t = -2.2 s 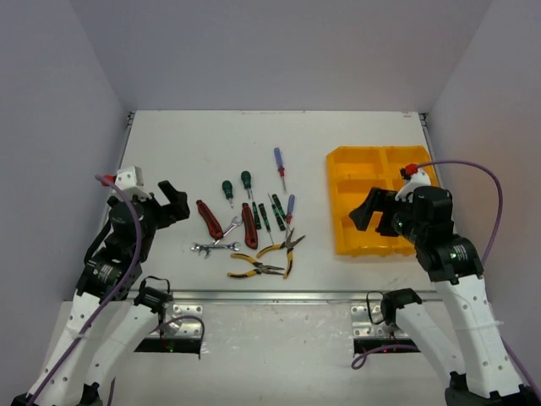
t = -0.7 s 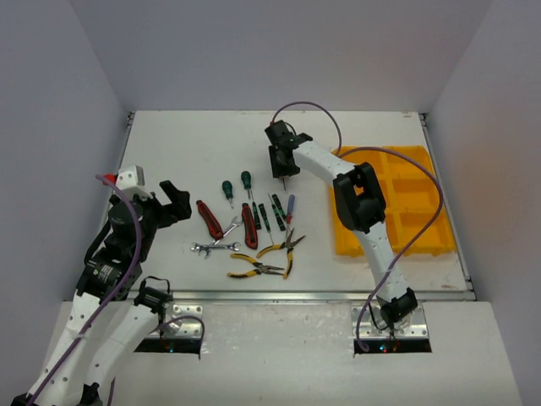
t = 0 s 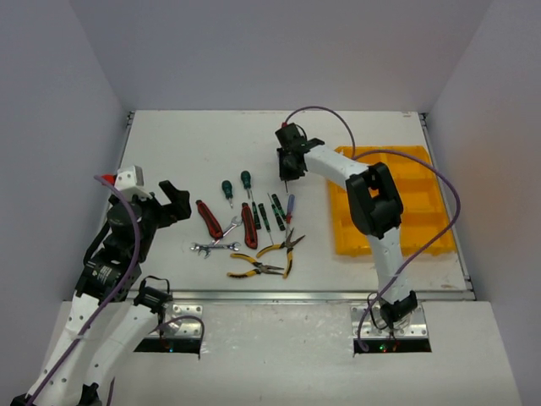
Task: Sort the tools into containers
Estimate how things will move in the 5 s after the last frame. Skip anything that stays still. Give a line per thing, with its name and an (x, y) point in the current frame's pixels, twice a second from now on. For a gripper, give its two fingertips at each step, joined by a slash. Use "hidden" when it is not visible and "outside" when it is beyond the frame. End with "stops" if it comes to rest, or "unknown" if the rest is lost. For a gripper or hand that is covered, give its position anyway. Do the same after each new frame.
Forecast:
blue and red screwdriver: (284, 170) (321, 162) (343, 163) (353, 171) stops
blue and red screwdriver: (289, 214) (289, 214) (289, 214) (289, 214) (289, 214) (289, 214) (289, 214) (291, 214) (330, 177) (358, 156) hidden
robot's right gripper: (285, 178)/(286, 178) (304, 160)/(305, 160) (344, 164)/(344, 165) (345, 159)/(353, 180) (305, 141)/(329, 157) (290, 196)/(305, 201) (289, 207)/(300, 210) (292, 210)/(294, 210) (323, 166)/(325, 168) (362, 153)/(364, 155) (355, 143)/(369, 162)

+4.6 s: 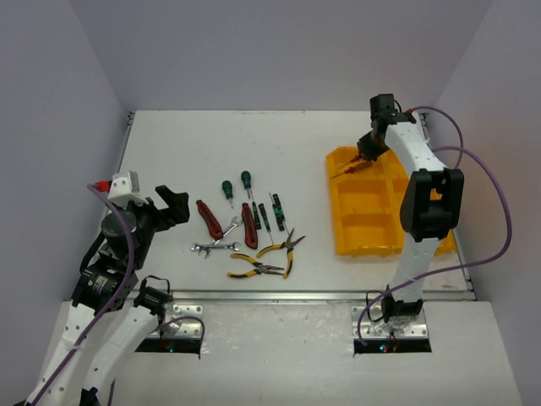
blue and red screwdriver: (358, 157) hidden hidden hidden hidden hidden (353, 173) (353, 173) hidden hidden hidden
black and green precision screwdriver: (281, 211) (281, 211) (281, 211) (281, 211) (291, 208) (329, 199) (357, 195) (359, 204) (367, 207) hidden hidden
robot's right gripper: (362, 154)/(364, 157) (354, 141)/(369, 159) (283, 170)/(302, 169) (279, 207)/(288, 204) (281, 206)/(281, 206) (310, 172)/(310, 172) (364, 190)/(364, 191) (366, 190)/(373, 204) (333, 163)/(354, 177) (272, 201)/(282, 199) (268, 217)/(274, 215)

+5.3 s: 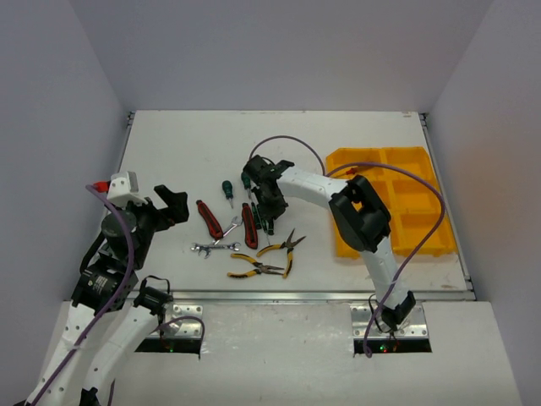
black and green precision screwdriver: (270, 217) (275, 218) (325, 176) (351, 184) (353, 190) (359, 195) (359, 195) hidden hidden hidden hidden
black and green precision screwdriver: (263, 222) (263, 222) (263, 222) (263, 222) (263, 222) (263, 222) (263, 222) (263, 222) (264, 223) (272, 221) (316, 202)
yellow-handled pliers: (284, 250) (284, 250) (284, 250) (284, 250) (284, 250) (284, 250) (284, 250) (284, 250) (284, 250) (286, 251) (298, 256)
robot's right gripper: (270, 220)/(273, 219) (275, 220)/(277, 220) (324, 179)/(325, 179) (358, 185)/(359, 184) (360, 191)/(365, 185) (329, 193)/(347, 169) (269, 178)/(295, 169) (261, 209)/(275, 205) (260, 212)/(269, 210) (266, 213)/(267, 212) (332, 177)/(333, 178)

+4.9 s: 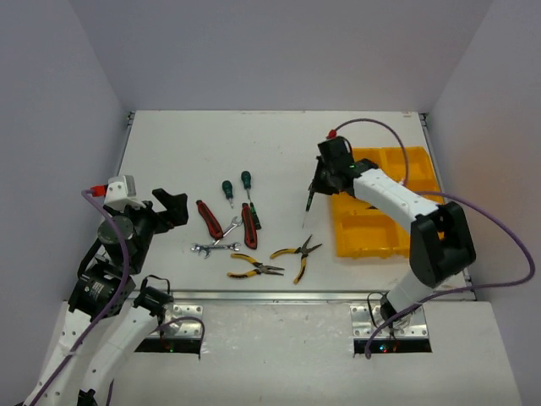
black and green precision screwdriver: (309, 203) (366, 193) (365, 206) hidden hidden hidden hidden (365, 206) stops
black and green precision screwdriver: (254, 212) (254, 212) (254, 212) (254, 212) (255, 212) (256, 211) (271, 208) (324, 193) (359, 190) (359, 199) (356, 203)
robot's right gripper: (312, 189)/(313, 190) (379, 185)/(380, 186) (364, 169)/(379, 193) (261, 201)/(275, 199) (251, 218)/(261, 214) (255, 217)/(263, 215) (268, 218)/(268, 217) (326, 176)/(327, 176) (369, 186)/(370, 185) (370, 196)/(377, 187) (338, 182)/(360, 159)

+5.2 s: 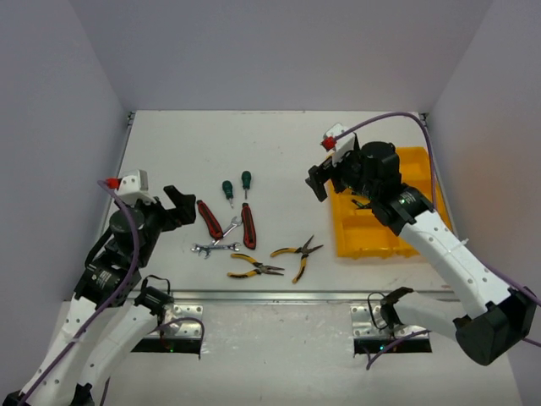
stubby green screwdriver: (228, 192) (228, 192) (228, 192) (228, 192) (231, 190) (252, 211) (264, 212) (278, 214) (347, 178) (391, 159) (403, 157)
robot's left gripper: (162, 200)/(193, 196) (193, 188)/(222, 179) (217, 190)/(236, 184) (223, 189)/(230, 187) (230, 178)/(237, 175) (251, 201)/(255, 198) (261, 207)/(263, 205) (254, 207)/(266, 200) (206, 195)/(231, 184) (192, 212)/(222, 209) (194, 213)/(224, 211)
robot's right gripper: (308, 179)/(332, 158) (302, 205)/(326, 201) (323, 237)/(348, 231) (322, 247)/(346, 241) (300, 245)/(316, 239) (261, 232)/(271, 226) (250, 223)/(254, 221) (256, 222)/(260, 221) (349, 178)/(354, 181) (405, 149)/(410, 154) (400, 147)/(413, 158)

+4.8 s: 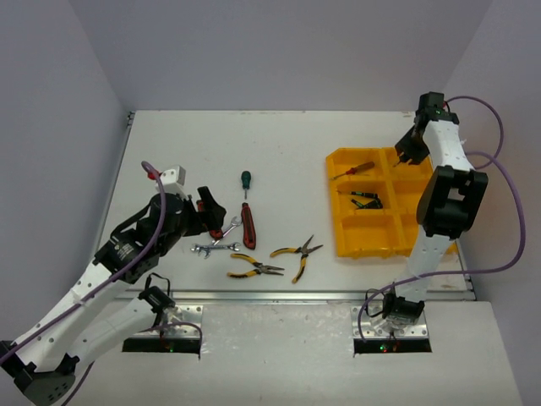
stubby green screwdriver: (403, 157) hidden hidden hidden (393, 167) (393, 167) (393, 167) hidden (392, 166) (391, 166) hidden
stubby green screwdriver: (246, 183) (246, 183) (246, 183) (246, 182) (256, 178) (289, 197) (296, 201) (330, 195) (394, 173) (402, 171) hidden
robot's left gripper: (193, 213)/(223, 210) (206, 213)/(235, 209) (224, 181)/(248, 176) (244, 179)/(250, 179) (251, 168)/(259, 166) (292, 187)/(296, 185) (300, 191)/(303, 189) (259, 162)/(284, 151) (192, 182)/(225, 179) (169, 203)/(203, 199) (165, 202)/(199, 197)
robot's right gripper: (401, 156)/(409, 163) (384, 139)/(399, 150) (335, 184)/(361, 189) (336, 203)/(361, 205) (310, 217)/(326, 217) (289, 210)/(298, 208) (290, 204)/(292, 203) (311, 203)/(315, 204) (397, 165)/(401, 169) (397, 152)/(411, 165) (319, 145)/(347, 151)

